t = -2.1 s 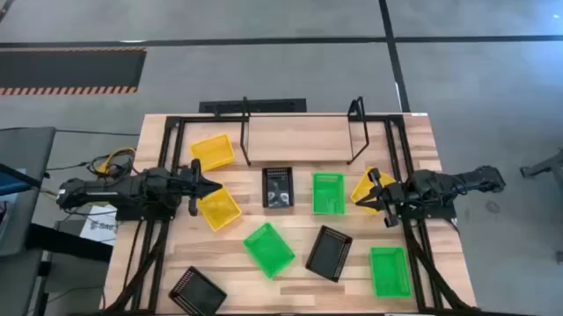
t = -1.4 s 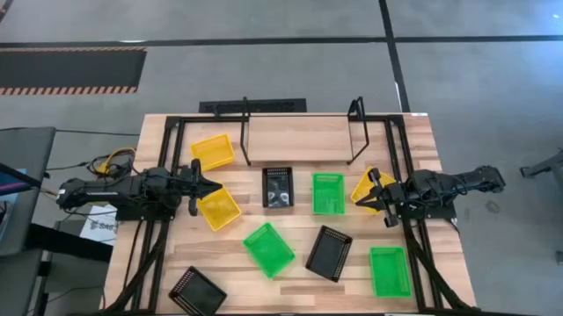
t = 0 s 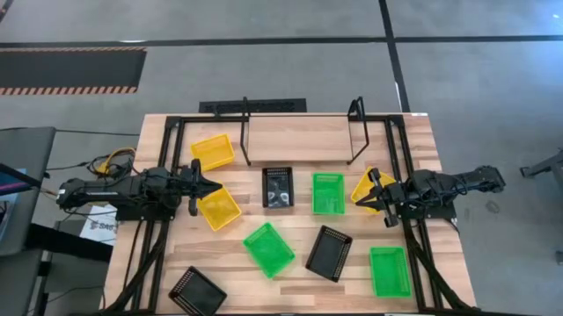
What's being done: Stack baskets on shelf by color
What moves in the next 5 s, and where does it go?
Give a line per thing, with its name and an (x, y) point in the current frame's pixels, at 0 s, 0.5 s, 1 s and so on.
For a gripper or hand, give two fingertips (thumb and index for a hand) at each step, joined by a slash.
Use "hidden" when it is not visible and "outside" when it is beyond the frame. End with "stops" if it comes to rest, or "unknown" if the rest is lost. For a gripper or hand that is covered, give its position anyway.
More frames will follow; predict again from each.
robot's left gripper: (223, 187)/(223, 187) (223, 188)/(223, 188) (221, 173)/(221, 173) (214, 160)/(214, 160) (200, 146)/(200, 146) (201, 145)/(201, 145) (202, 145)/(202, 145) (205, 149)/(205, 149) (207, 153)/(207, 153) stops
robot's right gripper: (356, 205)/(355, 203) (356, 205)/(355, 203) (361, 198)/(360, 196) (401, 173)/(400, 170) (391, 146)/(391, 142) (373, 133)/(377, 125) (358, 179)/(363, 170) (321, 185)/(322, 176) (322, 179)/(322, 171) (326, 182)/(326, 175) (324, 184)/(324, 177)

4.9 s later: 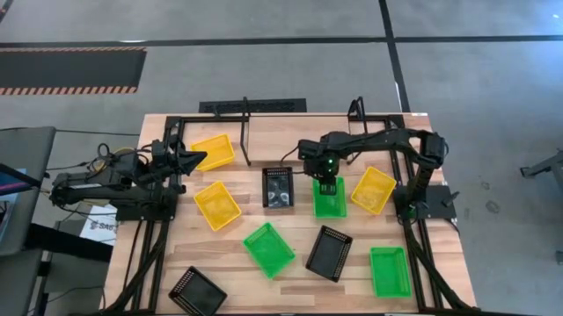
green plastic basket: (330, 197) (329, 195) (328, 159) (328, 135) stops
human hand: outside outside outside outside outside outside (364, 301)/(369, 283) (358, 298)/(363, 279) (352, 298)/(354, 277) outside outside
robot's left gripper: (208, 154)/(208, 154) (208, 154)/(208, 154) (208, 154)/(208, 154) (208, 154)/(208, 154) (209, 154)/(209, 154) (209, 154)/(209, 154) (210, 155)/(210, 155) (210, 155)/(210, 155) (208, 148)/(208, 148) (212, 149)/(215, 152) (233, 190)/(234, 193)
robot's right gripper: (325, 184)/(325, 177) (326, 181)/(326, 180) (328, 137)/(328, 137) (328, 101)/(328, 100) (330, 114)/(330, 113) (331, 122)/(331, 122) (333, 123)/(333, 123) (327, 121)/(328, 117) (318, 108)/(318, 102) (328, 100)/(330, 90) (362, 125)/(361, 114)

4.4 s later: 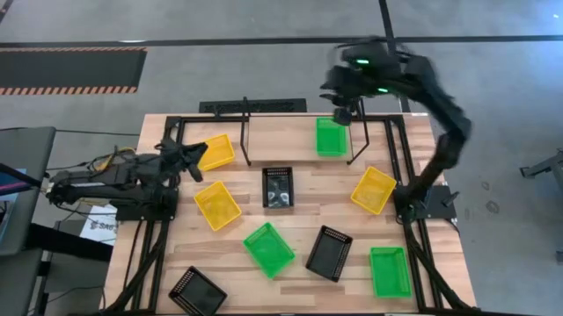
yellow plastic basket: (217, 205) (217, 205) (217, 205) (217, 205) (217, 205) (217, 205) (217, 206) (216, 207) (221, 208) (257, 198) (292, 148)
robot's left gripper: (207, 144)/(209, 146) (231, 188)/(232, 191) (234, 189)/(234, 194) (228, 200)/(227, 203) (238, 197)/(236, 201) (236, 195)/(231, 204) (233, 197)/(227, 205) (233, 197)/(228, 205) (228, 203)/(227, 203) (260, 184)/(260, 184) (285, 127)/(285, 127)
robot's right gripper: (321, 97)/(322, 88) (361, 121)/(361, 110) (352, 136)/(351, 125) (352, 140)/(350, 129) (353, 144)/(351, 133) (357, 158)/(353, 147) (353, 166)/(349, 155) stops

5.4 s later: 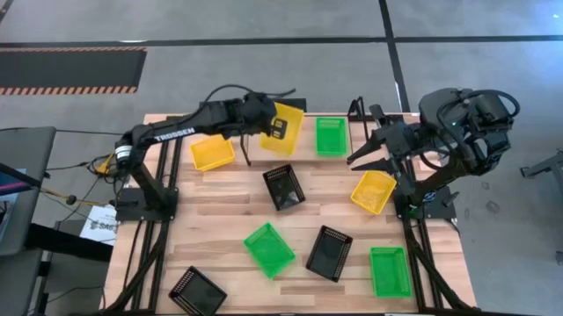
yellow plastic basket: (282, 128) (277, 136) (274, 141) (270, 133) (278, 120) (290, 128) (298, 134) (293, 133) (296, 140) (300, 139) (303, 138)
robot's left gripper: (270, 118)/(270, 118) (265, 125)/(265, 125) (262, 136)/(262, 136) (261, 125)/(261, 125) (266, 115)/(266, 115) (288, 129)/(288, 129) (283, 128)/(283, 128) (284, 129)/(284, 129) (286, 138)/(286, 138) (289, 132)/(292, 133) (294, 118)/(301, 119)

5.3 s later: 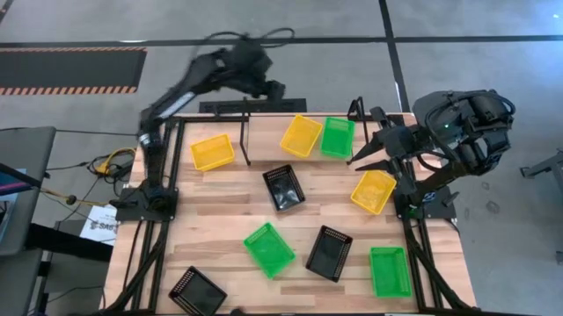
robot's left gripper: (276, 94)/(284, 97) (229, 101)/(236, 111) (215, 117)/(222, 127) (216, 119)/(223, 130) (217, 121)/(224, 132) stops
robot's right gripper: (356, 171)/(352, 161) (346, 182)/(345, 173) (330, 201)/(332, 193) (304, 220)/(305, 213) (291, 240)/(294, 229) (279, 248)/(282, 238) (271, 250)/(274, 241) (269, 249)/(271, 240) (298, 245)/(302, 236) (284, 235)/(292, 228) (284, 234)/(294, 229)

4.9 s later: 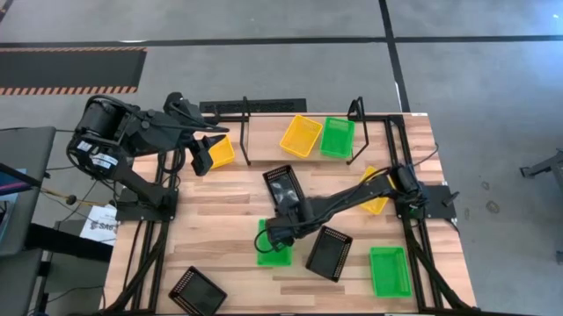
green plastic basket: (274, 243) (274, 243) (274, 243) (283, 207) (291, 171) (309, 136) (336, 108) (368, 115) (360, 123) (340, 132) (333, 139)
robot's right gripper: (286, 236)/(295, 230) (286, 237)/(295, 232) (284, 236)/(291, 232) (282, 234)/(283, 234) (276, 170)/(276, 170) (335, 106)/(335, 106) (347, 90)/(347, 90) (393, 84)/(394, 84) (367, 114)/(367, 114) (353, 124)/(353, 124) (349, 131)/(349, 131)

